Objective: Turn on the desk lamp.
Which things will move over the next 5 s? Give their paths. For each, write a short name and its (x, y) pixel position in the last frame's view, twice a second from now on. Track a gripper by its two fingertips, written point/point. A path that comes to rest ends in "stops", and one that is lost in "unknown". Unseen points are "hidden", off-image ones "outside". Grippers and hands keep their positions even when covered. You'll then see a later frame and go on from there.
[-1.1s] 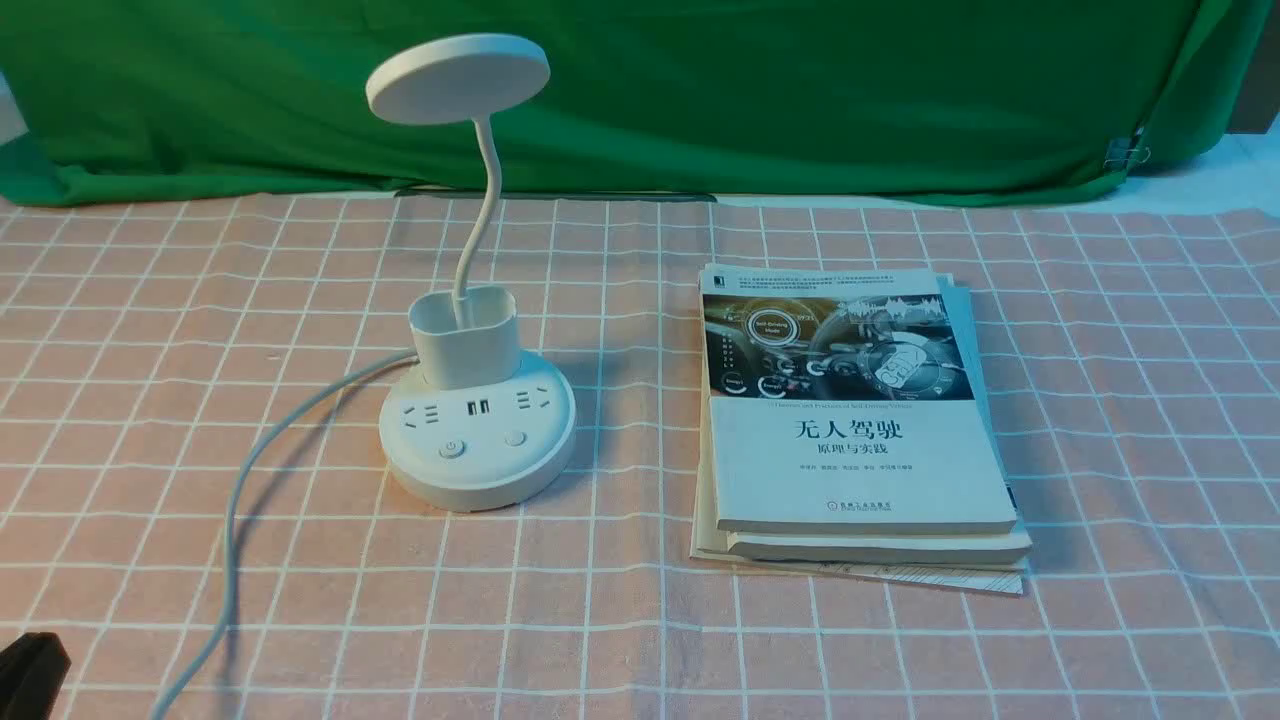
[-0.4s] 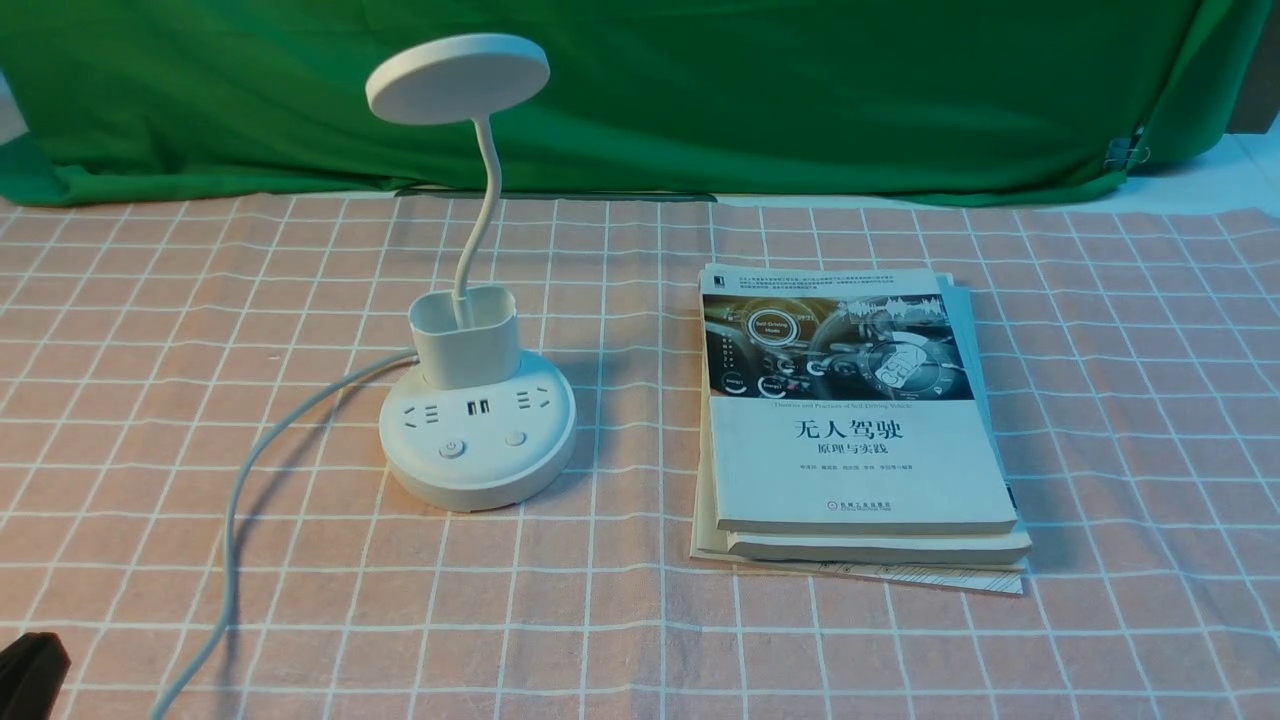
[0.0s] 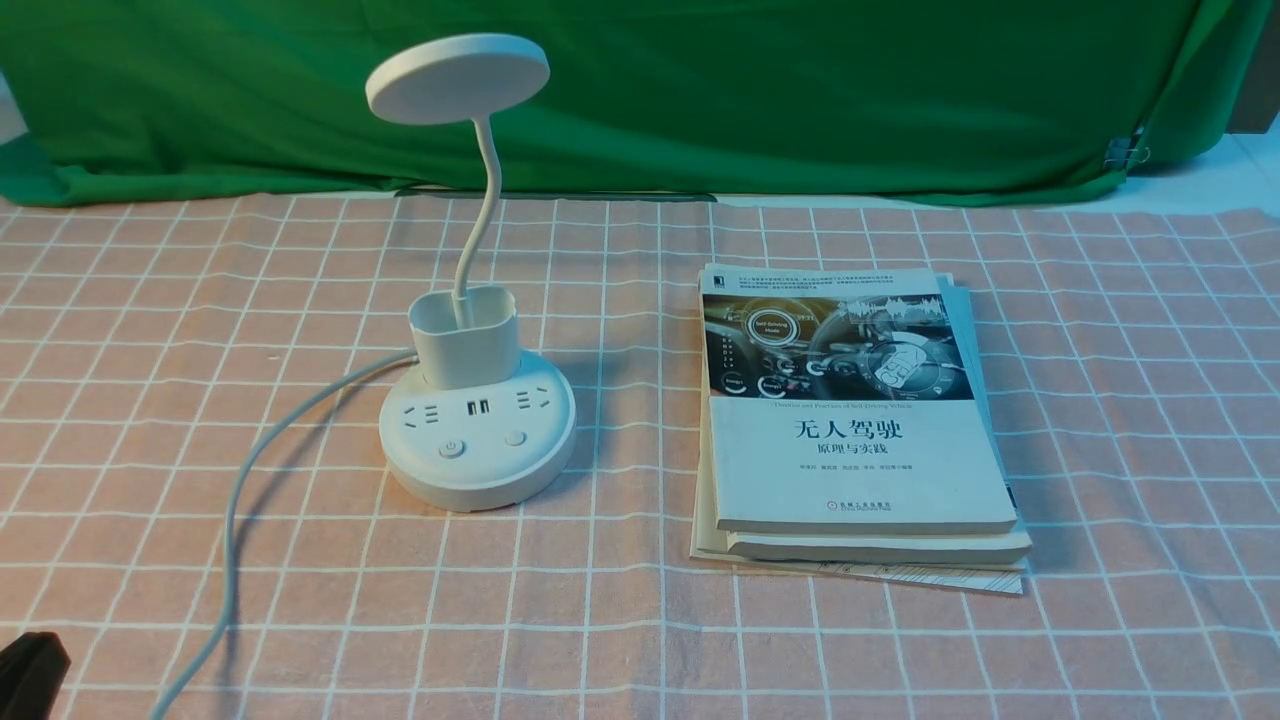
robot's left gripper: (52, 630)/(52, 630) outside outside (57, 419)/(57, 419) (388, 452)/(388, 452) (512, 403)/(513, 403) (532, 396)/(533, 396) (521, 349)/(521, 349) (375, 444)/(375, 444) (116, 483)/(117, 483) (85, 479)/(86, 479)

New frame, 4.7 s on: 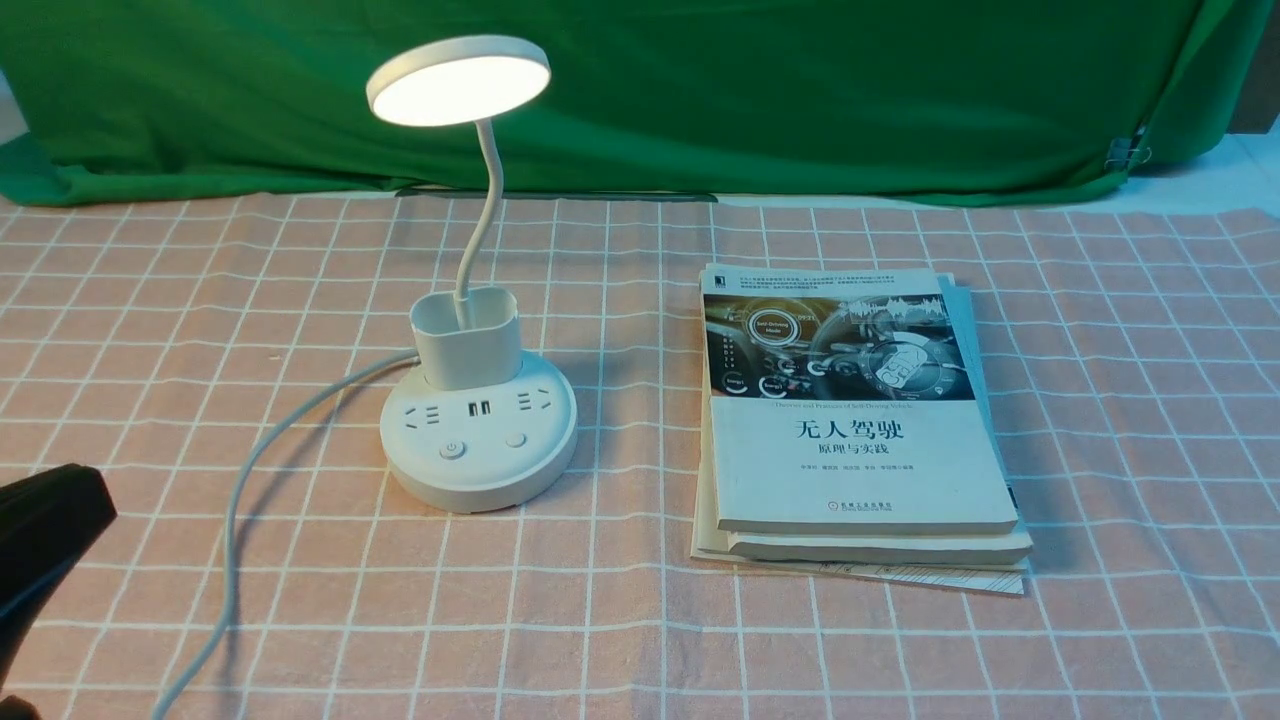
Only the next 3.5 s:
robot's left gripper: (101, 484)/(101, 484) outside outside (18, 635)/(18, 635) stops

